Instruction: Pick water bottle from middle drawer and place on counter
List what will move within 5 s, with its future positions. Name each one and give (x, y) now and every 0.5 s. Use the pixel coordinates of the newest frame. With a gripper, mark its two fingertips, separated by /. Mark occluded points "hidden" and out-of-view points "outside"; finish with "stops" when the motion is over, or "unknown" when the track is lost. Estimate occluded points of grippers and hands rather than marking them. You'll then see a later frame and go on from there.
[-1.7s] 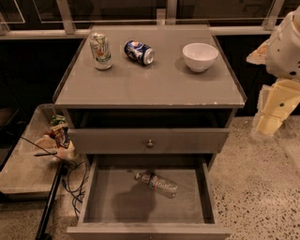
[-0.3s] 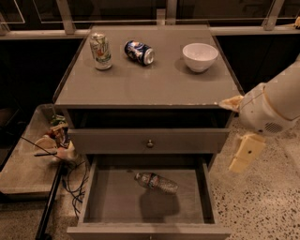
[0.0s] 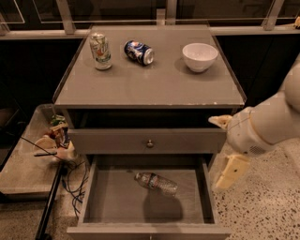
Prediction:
robot gripper with yellow fingers: (217, 189)/(209, 120) (206, 196)/(201, 129) (196, 202)/(195, 140) (185, 209)/(188, 153) (176, 215)/(183, 162) (170, 218)/(179, 168) (165, 217)/(177, 169) (165, 214)/(179, 169) (168, 212)/(183, 169) (164, 210)/(181, 167) (161, 210)/(179, 168)

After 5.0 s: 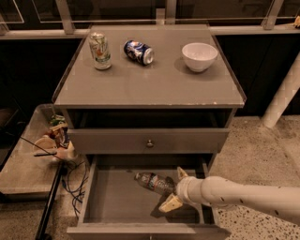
clear plastic water bottle: (157, 184) (157, 184) (157, 184) (157, 184) (157, 184) (157, 184) (157, 184) (162, 180) (167, 175) (171, 162) (172, 157)
robot gripper with yellow fingers: (161, 210)/(179, 168) (160, 208)/(179, 169) (160, 206)/(178, 170) (160, 202)/(176, 172) (160, 193)/(170, 177) (161, 193)/(169, 178) (161, 193)/(169, 179) (167, 189)/(173, 174) (173, 184)/(179, 169) (179, 172)/(186, 156) (180, 167)/(187, 150)

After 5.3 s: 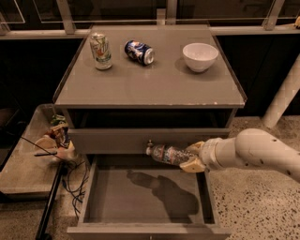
clear plastic water bottle: (172, 156) (180, 153) (187, 145) (200, 123) (206, 104) (194, 98) (174, 87) (160, 75) (150, 68) (145, 64) (152, 64)
robot gripper with yellow fingers: (180, 165)/(187, 149) (187, 166)/(195, 148) (195, 161)/(204, 140) (207, 140)/(218, 117) (212, 121)/(225, 97) (201, 114)/(211, 90) (183, 100)/(190, 78) (169, 87)/(176, 68) (158, 79)/(167, 62) (153, 74)/(163, 59) (159, 75)/(170, 60)

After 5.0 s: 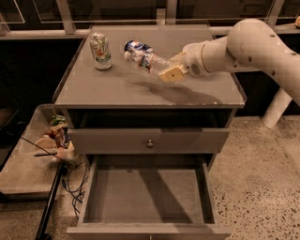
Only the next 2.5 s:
clear plastic water bottle: (152, 64) (155, 66) (155, 69) (155, 71) (155, 73) (155, 75)
robot gripper with yellow fingers: (159, 75)/(170, 60) (162, 76)/(172, 61) (162, 79)/(172, 64) (161, 80)/(171, 66) stops

